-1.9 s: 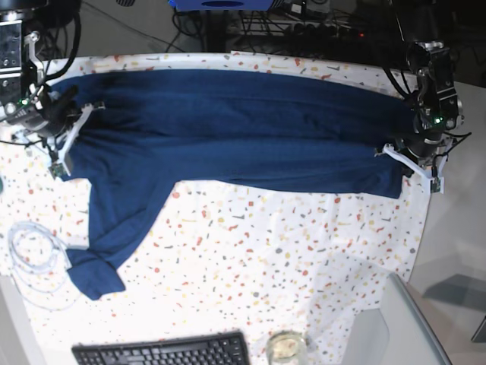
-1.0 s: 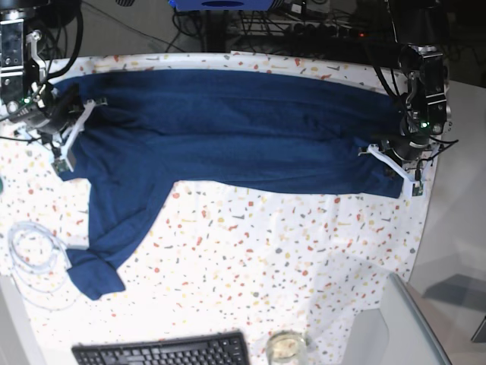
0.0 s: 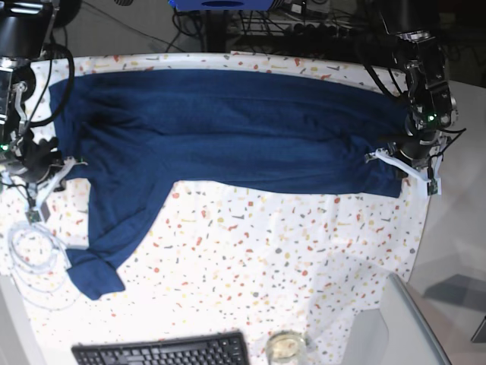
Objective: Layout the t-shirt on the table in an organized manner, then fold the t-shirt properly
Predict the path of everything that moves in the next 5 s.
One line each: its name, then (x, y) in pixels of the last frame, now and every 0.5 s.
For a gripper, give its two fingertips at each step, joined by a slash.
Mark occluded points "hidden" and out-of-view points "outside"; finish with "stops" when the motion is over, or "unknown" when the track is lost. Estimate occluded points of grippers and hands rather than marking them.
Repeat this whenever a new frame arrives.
robot's left gripper: (393, 176)/(393, 176) (390, 166)/(390, 166) (392, 154)/(392, 154) (427, 156)/(427, 156) (441, 137)/(441, 137) (438, 137)/(438, 137) (438, 136)/(438, 136) (435, 131)/(435, 131) (437, 130)/(437, 130) (437, 133)/(437, 133) (438, 139)/(438, 139)
robot's right gripper: (62, 191)/(61, 191) (72, 176)/(72, 176) (62, 180)/(62, 180) (59, 195)/(59, 195) (85, 227)/(64, 221) (112, 226)/(90, 223) (108, 214)/(105, 214) (111, 220)/(110, 220) (111, 226)/(89, 224) (101, 222)/(101, 222) (108, 207)/(108, 207)

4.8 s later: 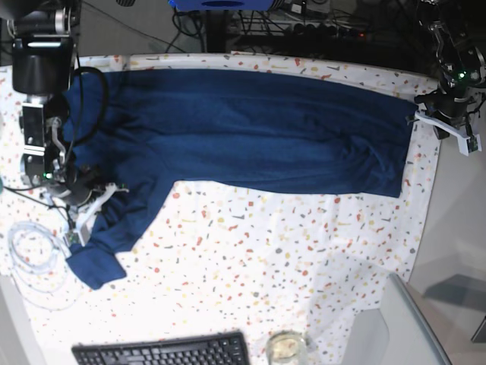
dark blue t-shirt: (213, 144) (216, 139) (219, 135) (219, 135) (219, 135) (221, 134) (224, 131) (227, 130) stops
robot's left gripper: (437, 136)/(437, 136) (438, 141)/(438, 141) (438, 141)/(438, 141) (442, 142)/(441, 142) (441, 143)/(441, 143) (441, 142)/(441, 142) (467, 150)/(467, 150) outside (478, 124)/(478, 124) stops
robot's right gripper: (102, 216)/(101, 216) (119, 195)/(118, 195) (155, 167)/(155, 167) (106, 207)/(84, 204) (95, 217)/(74, 210) (79, 219)/(78, 219) (127, 211)/(127, 211) (237, 186)/(236, 187) (326, 171)/(325, 171) (348, 153)/(348, 154) (337, 151)/(336, 151)

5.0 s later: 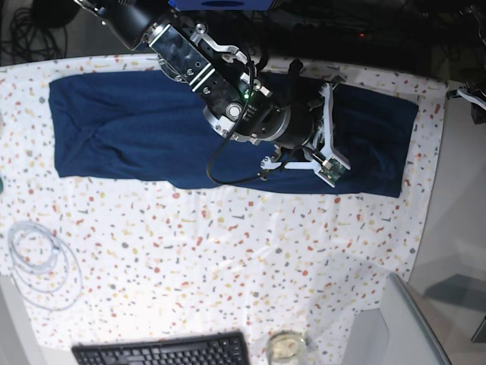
robot's left gripper: (476, 121)/(476, 121) (472, 115)/(472, 115) (473, 115)/(473, 115) (472, 114)/(471, 114) (456, 116)/(456, 116) (364, 154)/(364, 154) (359, 141)/(359, 141) (385, 141)/(385, 141) (339, 160)/(339, 160) (399, 141)/(399, 141) (373, 151)/(372, 151)
robot's right gripper: (337, 151)/(336, 151) (368, 154)/(368, 155) (376, 145)/(375, 146) (377, 162)/(376, 165) (329, 223)/(298, 245) (139, 183)/(138, 183) (112, 149)/(112, 149) (98, 144)/(98, 144) (107, 161)/(106, 161) (99, 142)/(98, 142) (99, 142)/(99, 142)

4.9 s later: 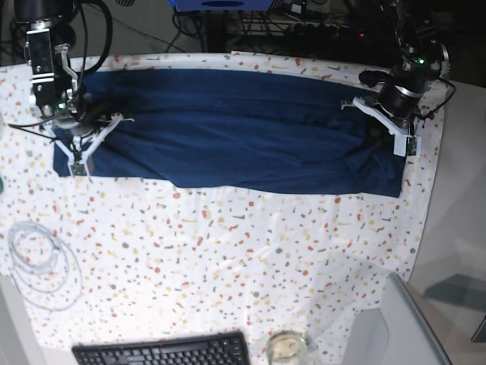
robot's left gripper: (372, 145)/(372, 145) (394, 169)/(369, 166) (379, 165)/(363, 164) (371, 161)/(371, 161) (395, 160)/(395, 160) (367, 180)/(341, 175) (359, 166)/(344, 163) (374, 159)/(373, 159) (391, 156)/(390, 156) (405, 157)/(404, 157) (416, 155)/(415, 155)

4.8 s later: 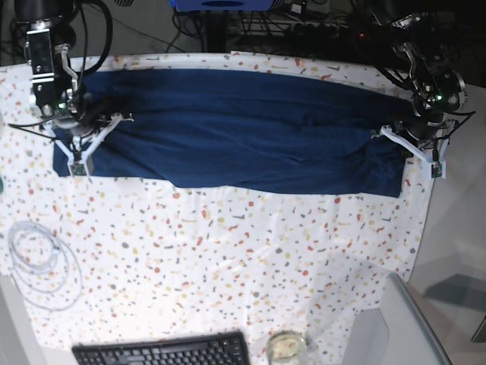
robot's left gripper: (404, 154)/(403, 154) (405, 157)/(405, 157) (402, 152)/(402, 152) (409, 139)/(396, 142) (433, 150)/(400, 158) (426, 135)/(419, 137) (444, 129)/(441, 130) (427, 146)/(393, 153) (402, 150)/(369, 153) (389, 152)/(368, 155) (379, 158)/(376, 159)
robot's right gripper: (100, 142)/(100, 142) (100, 142)/(100, 142) (100, 142)/(100, 142) (101, 142)/(100, 142) (96, 172)/(95, 172) (84, 174)/(84, 174) (65, 177)/(65, 177) (80, 179)/(80, 179) (84, 173)/(83, 173) (84, 172)/(83, 172) (84, 166)/(84, 166)

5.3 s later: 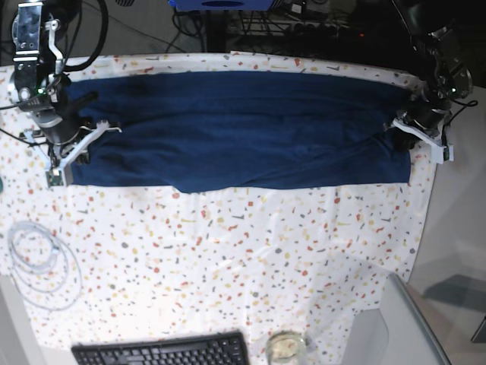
dark blue t-shirt: (230, 131) (226, 131) (200, 132) (191, 132) stops
robot's left gripper: (397, 149)/(394, 149) (382, 157)/(380, 158) (276, 152)/(273, 151) (229, 159)/(226, 158) (224, 155)/(221, 154) (222, 154)/(219, 153) (221, 152)/(218, 151) (221, 147)/(218, 146) stops

